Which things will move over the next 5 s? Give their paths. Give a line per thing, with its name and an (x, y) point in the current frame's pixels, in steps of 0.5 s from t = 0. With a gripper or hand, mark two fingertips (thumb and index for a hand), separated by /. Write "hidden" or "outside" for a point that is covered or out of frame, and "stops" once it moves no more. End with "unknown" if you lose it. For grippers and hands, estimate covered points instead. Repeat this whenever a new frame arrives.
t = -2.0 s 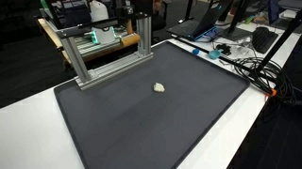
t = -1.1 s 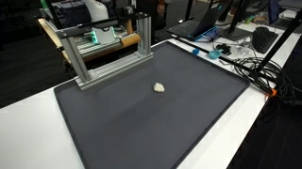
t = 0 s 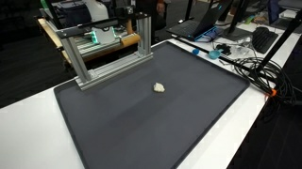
wooden roller: (130, 36) (130, 36) (130, 36) (130, 36) (130, 36) (130, 36) (130, 36) (131, 36) (132, 36) (134, 36) (138, 36)
gripper: outside outside (119, 1)/(137, 0) (119, 9)/(136, 7) (119, 10)/(135, 8) (121, 12)/(133, 10) (123, 12)/(133, 10) (123, 11)/(132, 10) (123, 11)/(132, 10) (124, 11)/(131, 10) (130, 9)/(138, 7)

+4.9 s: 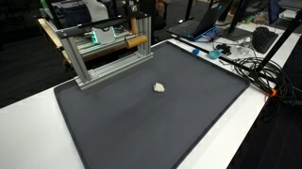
wooden roller: (135, 37) (145, 35) (154, 39) (159, 49) (157, 60) (156, 70) (156, 76) (158, 78) (158, 79) stops
human hand: (157, 9)/(159, 12) (159, 11)/(161, 13) (174, 13)/(176, 16) (182, 12)/(184, 15) (177, 12)/(179, 15) (174, 12)/(176, 15) stops
gripper: (127, 10)/(136, 9) (134, 3)/(144, 2) (144, 6)/(153, 4) (154, 22)/(163, 20) (153, 37)/(163, 35) (150, 46)/(160, 45) (152, 53)/(161, 51) (154, 56)/(163, 54) (154, 58)/(163, 56) stops

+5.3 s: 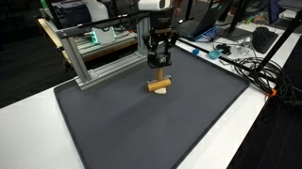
wooden roller: (159, 81) (162, 87) (164, 91) (166, 85) (162, 87) (161, 85) (158, 81) (156, 78) (160, 72) (161, 68) (157, 74)
gripper: (156, 60)/(165, 58) (158, 64)/(168, 62) (161, 68)/(171, 66) (163, 56)/(173, 54) (159, 63)/(168, 62) (157, 61)/(166, 59) (155, 60)/(164, 58) (151, 59)/(159, 56) (156, 50)/(165, 47) (156, 43)/(165, 40) (153, 52)/(162, 49)

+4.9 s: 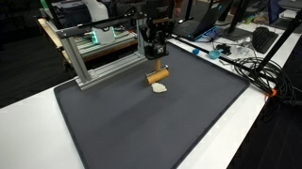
wooden roller: (157, 73) (158, 79) (162, 84) (165, 88) (162, 71) (158, 47) (160, 50) (159, 64) (157, 69) (154, 79) (156, 82)
gripper: (153, 51)/(162, 48) (154, 58)/(163, 55) (158, 63)/(167, 60) (162, 68)/(171, 65) (167, 40)/(176, 37) (159, 14)/(164, 10) (163, 23)/(166, 19) (161, 39)/(160, 33) (157, 46)/(156, 40) (155, 56)/(154, 50) (160, 60)/(157, 54)

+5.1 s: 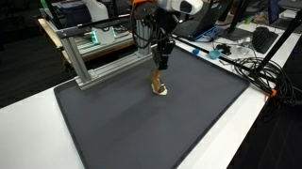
wooden roller: (157, 82) (156, 84) (159, 84) (164, 82) (167, 81) (168, 79) (165, 84) (164, 83) (162, 82) (155, 85) (148, 89)
gripper: (162, 60)/(159, 54) (163, 65)/(160, 58) (167, 66)/(163, 59) (172, 65)/(168, 58) (175, 65)/(171, 58) (172, 51)/(168, 45) (166, 67)/(162, 61) (166, 62)/(162, 56) (165, 61)/(161, 55) (161, 65)/(157, 59) (149, 70)/(147, 63)

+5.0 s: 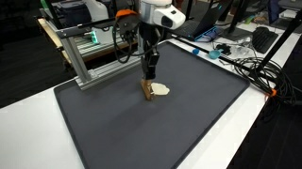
wooden roller: (148, 89) (146, 90) (151, 87) (157, 84) (162, 81) (159, 85) (154, 87) (151, 88) (151, 82) (163, 56) (165, 34)
gripper: (149, 70)/(147, 63) (146, 70)/(145, 64) (158, 63)/(155, 57) (166, 61)/(162, 55) (167, 61)/(163, 55) (164, 66)/(160, 60) (157, 68)/(156, 61) (156, 69)/(155, 62) (151, 67)/(152, 61) (167, 24)/(170, 20) outside

